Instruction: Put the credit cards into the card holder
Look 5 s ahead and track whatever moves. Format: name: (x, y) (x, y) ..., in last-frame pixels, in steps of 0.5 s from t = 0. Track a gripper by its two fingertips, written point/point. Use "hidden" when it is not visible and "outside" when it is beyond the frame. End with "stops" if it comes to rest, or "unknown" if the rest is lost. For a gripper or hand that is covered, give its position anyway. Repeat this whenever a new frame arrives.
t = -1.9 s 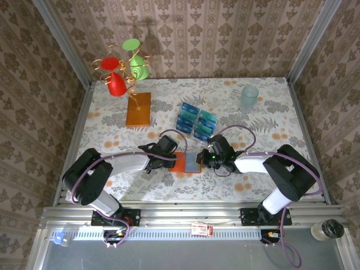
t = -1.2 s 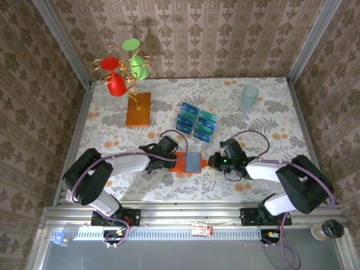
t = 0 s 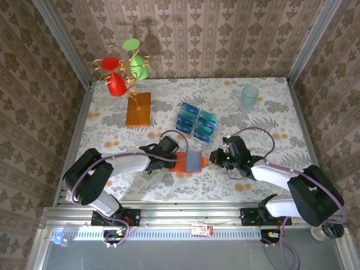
robot's left gripper: (162, 157)/(172, 160) (162, 157)/(172, 160) (163, 157)/(173, 159) (162, 157)/(173, 159) (162, 157)/(172, 159) (162, 157)/(172, 160) (162, 157)/(172, 159) (169, 145)/(180, 147) (187, 146)/(197, 146) (181, 157)/(191, 157) (179, 157)/(189, 159)
robot's right gripper: (210, 157)/(210, 157) (204, 153)/(205, 153) (185, 160)/(185, 160) (185, 162)/(185, 162) (184, 162)/(184, 162) (188, 160)/(188, 160) (191, 161)/(191, 161) (193, 159)/(193, 159) (200, 158)/(200, 158) (202, 160)/(202, 160) (202, 160)/(202, 160)

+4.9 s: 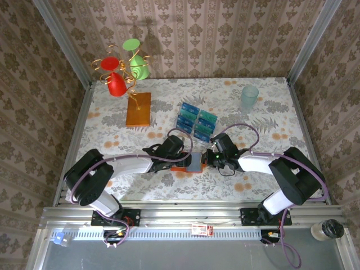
robot's left gripper: (179, 158)/(189, 158) (178, 157)/(188, 159) (176, 158)/(188, 161) (176, 158)/(188, 162) (176, 159)/(187, 162) (177, 159)/(186, 162) (177, 159)/(186, 162) (177, 158)/(187, 161) (162, 151)/(174, 154) (153, 150)/(165, 150) (154, 151)/(167, 152)
robot's right gripper: (202, 160)/(202, 160) (200, 155)/(200, 155) (199, 156)/(199, 156) (196, 156)/(196, 156) (194, 156)/(194, 156) (191, 152)/(198, 154) (191, 155)/(196, 157) (187, 154)/(192, 155) (177, 149)/(186, 152) (171, 158)/(180, 160) (173, 157)/(182, 159)

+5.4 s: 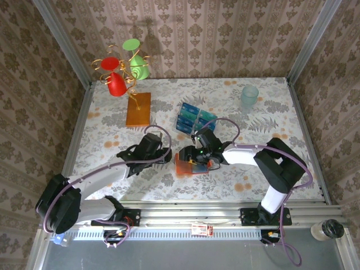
robot's left gripper: (156, 151)/(168, 152) (161, 153)/(173, 154) (163, 151)/(175, 153) (162, 151)/(175, 152) (163, 155)/(176, 157) (161, 158)/(174, 160) stops
robot's right gripper: (179, 158)/(188, 160) (181, 157)/(190, 160) (189, 163)/(192, 164) (185, 161)/(188, 162) (184, 161)/(187, 162) (188, 152)/(195, 155) (196, 135)/(203, 136) (201, 129)/(207, 128) (200, 133)/(205, 131) (202, 135)/(205, 133) (200, 135)/(202, 134)

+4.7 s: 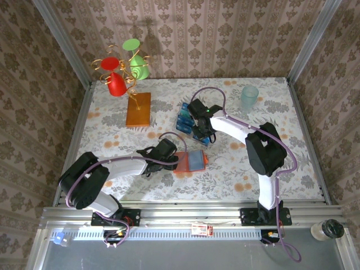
blue credit card: (201, 139) (200, 138) (196, 144) (193, 151) (190, 156) (187, 159) (188, 158) (191, 156) stops
robot's right gripper: (202, 134)/(204, 134) (199, 136)/(202, 135) (200, 135)/(200, 135) (198, 132)/(198, 132) (192, 157)/(192, 157) (190, 158)/(190, 158) (190, 157)/(190, 157) (195, 154)/(195, 154) stops

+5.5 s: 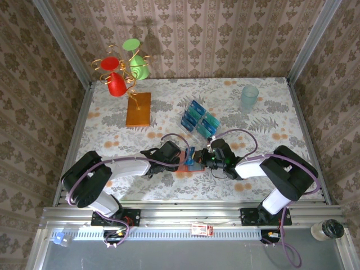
blue credit card: (190, 156) (190, 158) (190, 159) (190, 161) (190, 161) (189, 161) (188, 161) (184, 161) (181, 161) stops
robot's right gripper: (193, 156)/(193, 156) (194, 158)/(194, 158) (194, 160)/(194, 160) (194, 161)/(194, 161) (195, 162)/(195, 162) (193, 162)/(193, 162) (193, 160)/(196, 160) (191, 162)/(191, 162) (184, 162)/(184, 162) (186, 160)/(186, 160) (187, 158)/(187, 158)

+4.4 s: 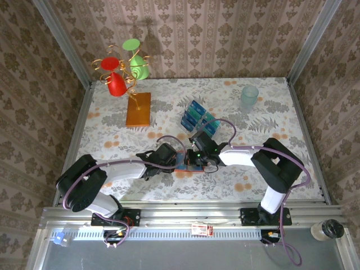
robot's left gripper: (158, 160)/(171, 162) (158, 160)/(170, 162) (158, 160)/(170, 162) (155, 157)/(167, 159) (155, 158)/(168, 160) (155, 158)/(168, 159) (155, 158)/(168, 159) (149, 157)/(161, 157) (155, 151)/(168, 152) (163, 147)/(176, 148) (176, 148)/(189, 149)
robot's right gripper: (185, 161)/(185, 161) (187, 157)/(187, 157) (184, 158)/(184, 158) (184, 157)/(184, 157) (184, 156)/(184, 156) (185, 159)/(185, 159) (184, 160)/(184, 160) (184, 160)/(184, 160) (182, 160)/(182, 160) (186, 152)/(186, 152) (196, 151)/(196, 151)

